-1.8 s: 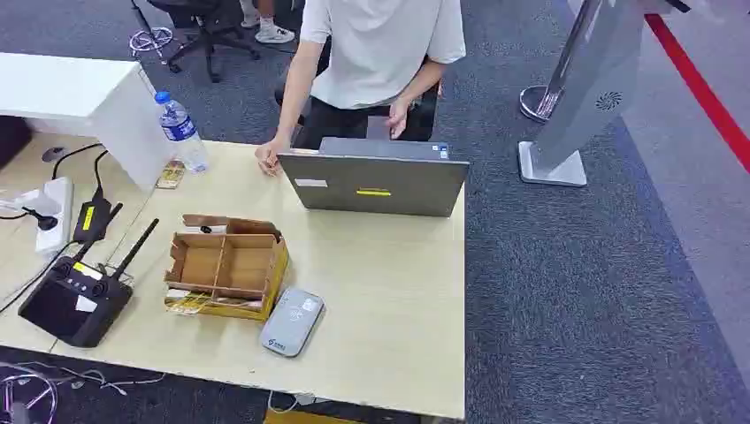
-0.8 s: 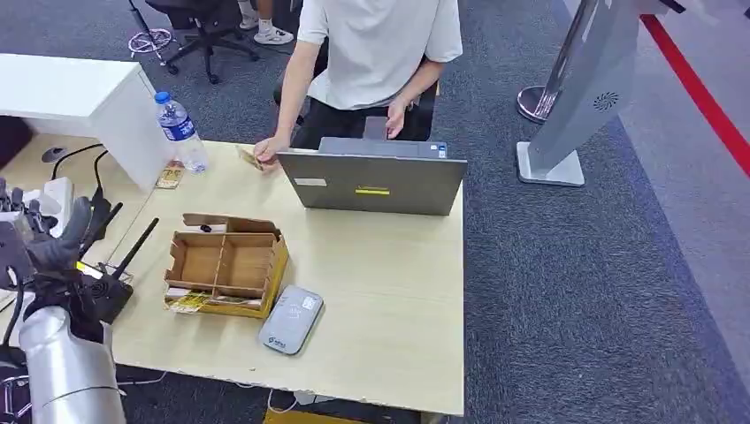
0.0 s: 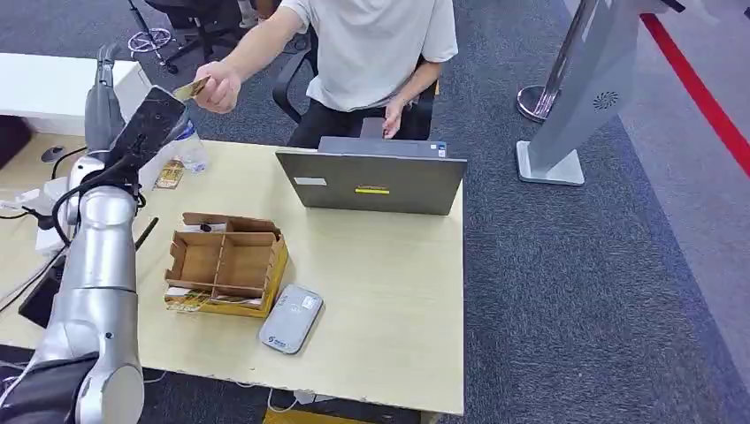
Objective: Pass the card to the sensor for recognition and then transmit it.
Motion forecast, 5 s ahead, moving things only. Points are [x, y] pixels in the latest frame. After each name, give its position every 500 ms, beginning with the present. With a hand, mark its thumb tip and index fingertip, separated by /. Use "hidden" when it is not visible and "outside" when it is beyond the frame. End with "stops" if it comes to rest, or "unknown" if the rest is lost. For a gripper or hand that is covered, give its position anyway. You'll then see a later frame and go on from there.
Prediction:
gold patterned card: [191, 89] [180, 48] [197, 36] [233, 90] [275, 205] [274, 265] [268, 298] [273, 307] [277, 301] [236, 213] [156, 60]
five-fingered robot hand: [158, 94]/[116, 46] [179, 52]/[163, 29] [198, 41]/[186, 20] [234, 97]/[227, 78] [273, 216]/[274, 198] [276, 273]/[279, 255] [274, 302]/[277, 285] [278, 311]/[281, 294] [284, 305]/[286, 289] [239, 218]/[238, 204] [154, 66]/[139, 53]
human hand on the left: [198, 82]/[198, 96] [192, 39]/[195, 52] [316, 55]/[321, 68] [407, 58]/[413, 67] [430, 42]/[438, 47] [426, 32]/[437, 36] [422, 34]/[434, 36] [418, 38]/[430, 42] [422, 41]/[434, 45] [419, 45]/[432, 48] [366, 61]/[376, 70]
human hand on the right: [384, 125]/[387, 137] [383, 125]/[384, 137] [373, 122]/[373, 131] [351, 104]/[347, 112] [326, 79]/[319, 86] [330, 97]/[324, 105] [354, 128]/[353, 135] [368, 135]/[368, 142] stops

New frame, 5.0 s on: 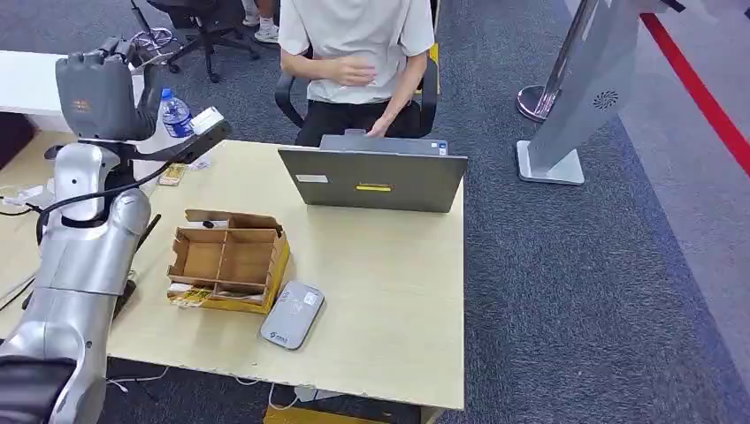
gold patterned card: [156, 60] [162, 57] [254, 107] [262, 124] [269, 142] [275, 156] stops
gold patterned card: [190, 303] [190, 303] [190, 303] hidden hidden hidden hidden hidden [232, 289] [220, 227] [193, 91]
five-fingered robot hand: [154, 66]/[139, 53] [168, 63]/[157, 43] [190, 96]/[151, 6] [207, 174]/[183, 92] [223, 252]/[216, 177] [234, 312]/[239, 244] [228, 304]/[232, 250] [228, 295]/[231, 272] [226, 291]/[227, 279] [206, 233]/[208, 220] [167, 99]/[169, 87]
human hand on the left: [366, 61]/[376, 70] [163, 57]/[178, 86] [234, 100]/[239, 112] [270, 110]/[272, 121] [305, 120]/[305, 130] [327, 128]/[325, 136] [312, 124]/[309, 132] [318, 125]/[316, 134] [315, 130]/[316, 139] [296, 129]/[305, 137] [252, 126]/[271, 133]
human hand on the right: [369, 134]/[370, 142] [366, 132]/[369, 141] [362, 131]/[367, 139] [362, 132]/[366, 140] [362, 132]/[365, 140] [356, 132]/[358, 140] [341, 130]/[343, 138] [348, 130]/[349, 139] stops

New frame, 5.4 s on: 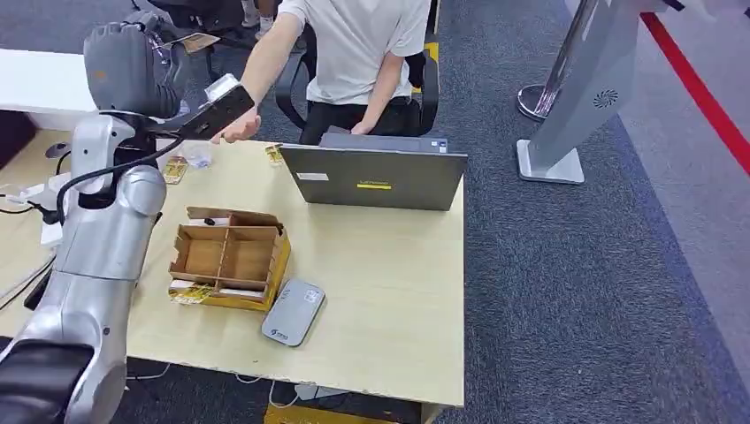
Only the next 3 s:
gold patterned card: [195, 42] [227, 67] [259, 131] [246, 150] [240, 141] [241, 163] [236, 258]
five-fingered robot hand: [179, 47]/[173, 33] [197, 52]/[171, 15] [156, 86]/[96, 21] outside outside outside outside
human hand on the left: [223, 126]/[216, 141] [221, 91]/[229, 110] [257, 123]/[250, 137] [244, 140]/[234, 150] [240, 131]/[233, 139] [232, 150]/[227, 160] [232, 251]/[220, 259]

